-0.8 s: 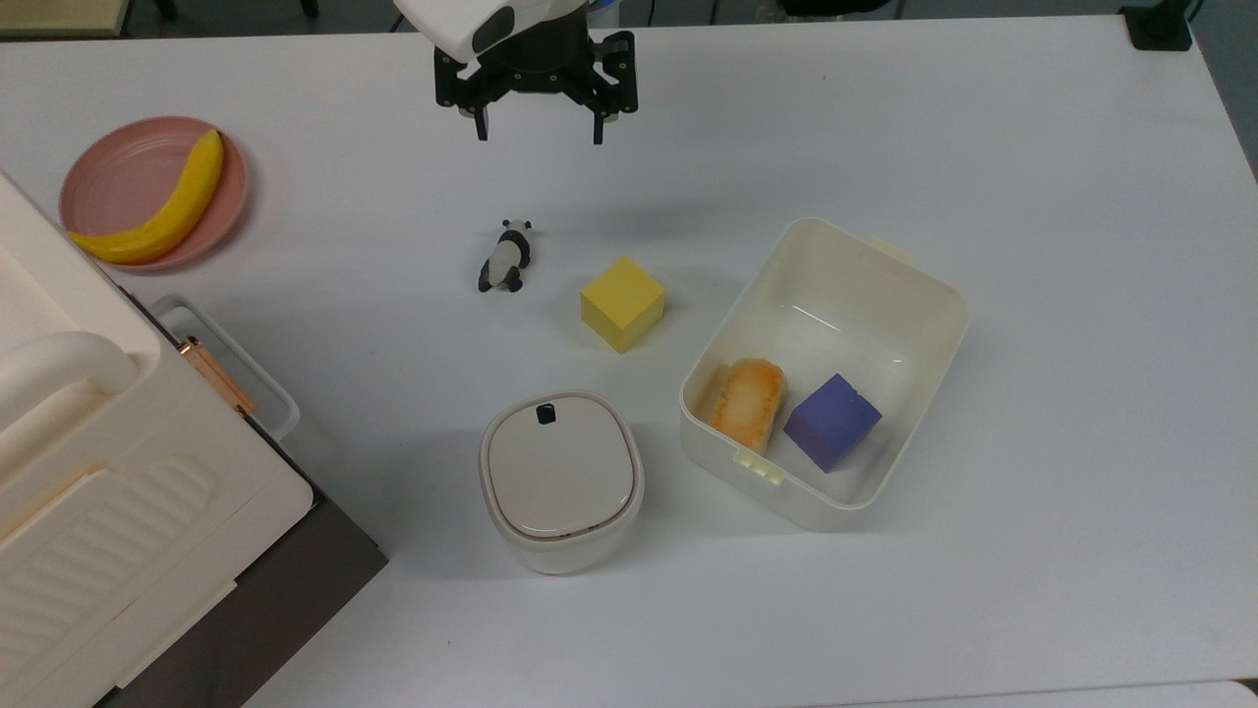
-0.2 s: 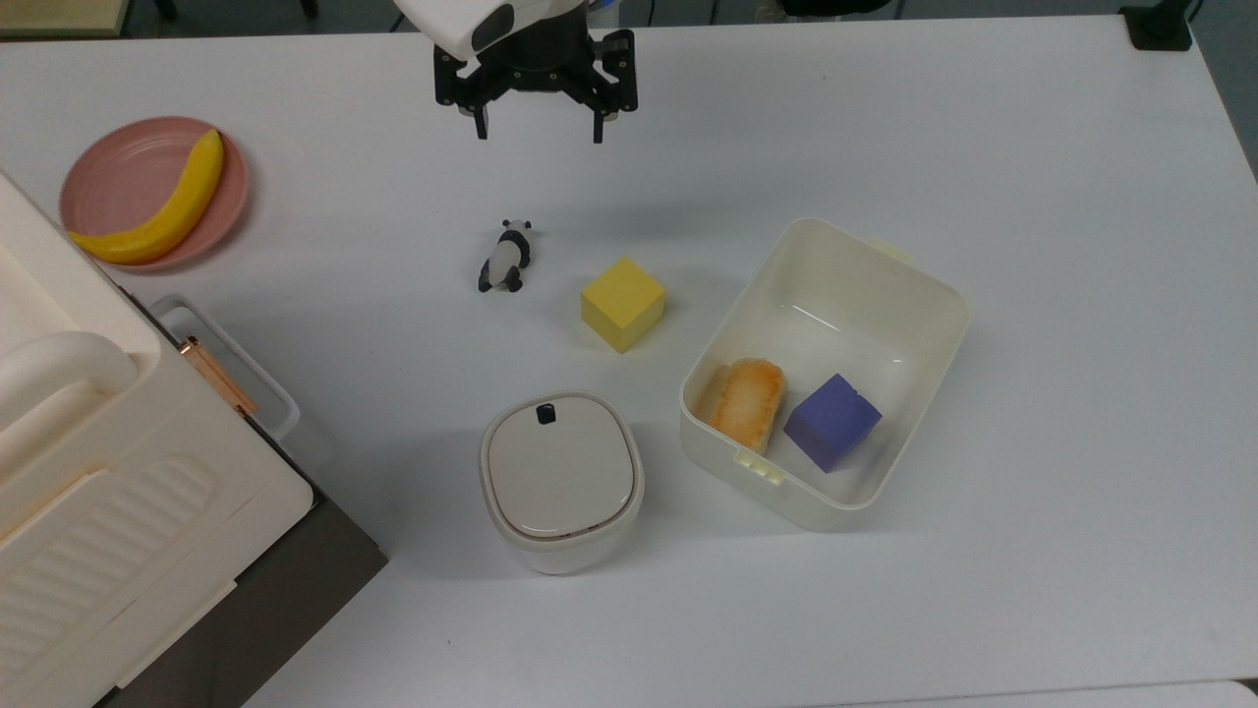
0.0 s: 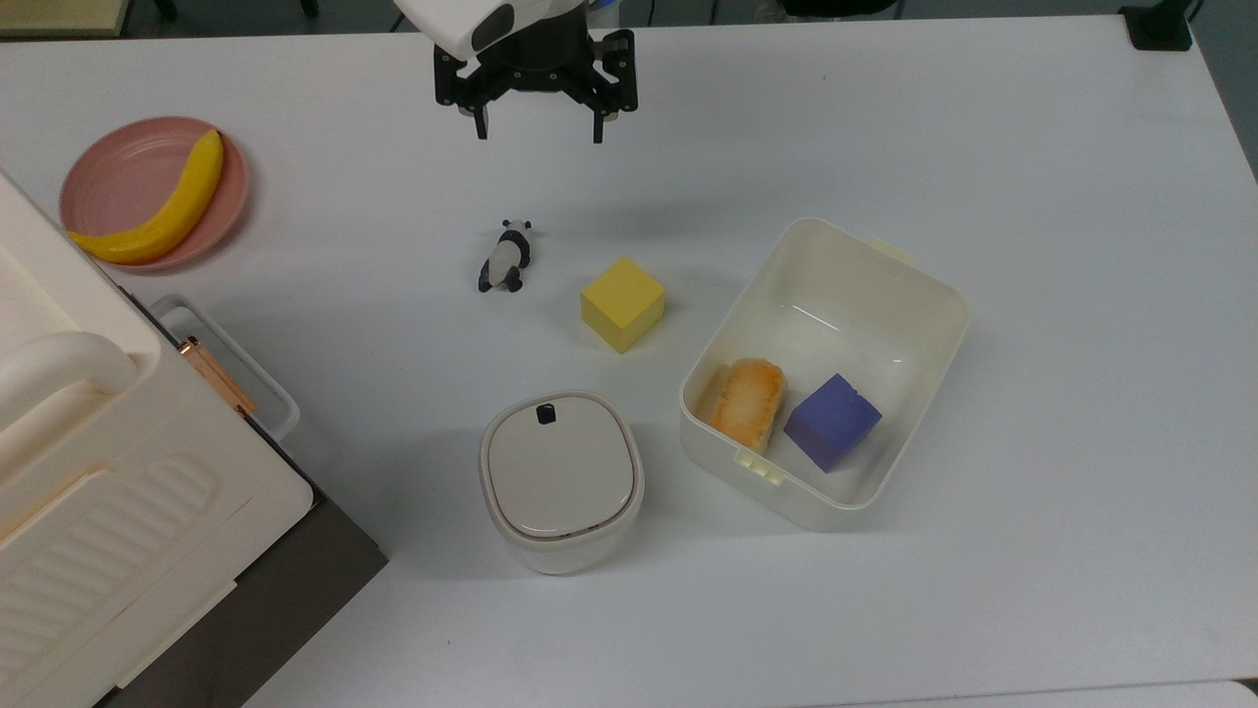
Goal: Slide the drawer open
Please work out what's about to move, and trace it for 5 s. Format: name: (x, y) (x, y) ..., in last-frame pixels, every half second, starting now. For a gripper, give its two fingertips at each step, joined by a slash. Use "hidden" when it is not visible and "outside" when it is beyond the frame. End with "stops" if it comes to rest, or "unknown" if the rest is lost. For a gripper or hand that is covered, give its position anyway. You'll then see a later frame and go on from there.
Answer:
wooden drawer with white handle: (130, 427) (130, 427) (130, 427) (130, 427) (130, 427) (130, 427) (160, 407) (234, 368) (285, 345) (303, 338) (303, 338)
gripper: (488, 132)/(593, 136) (484, 136)/(589, 134) (398, 221)/(497, 203) (287, 289)/(383, 263) (221, 339)/(319, 314) (225, 365)/(318, 336) (276, 359)/(363, 324) (338, 320)/(418, 277) (423, 285)/(493, 234) (440, 267)/(521, 218) (486, 209)/(586, 190)

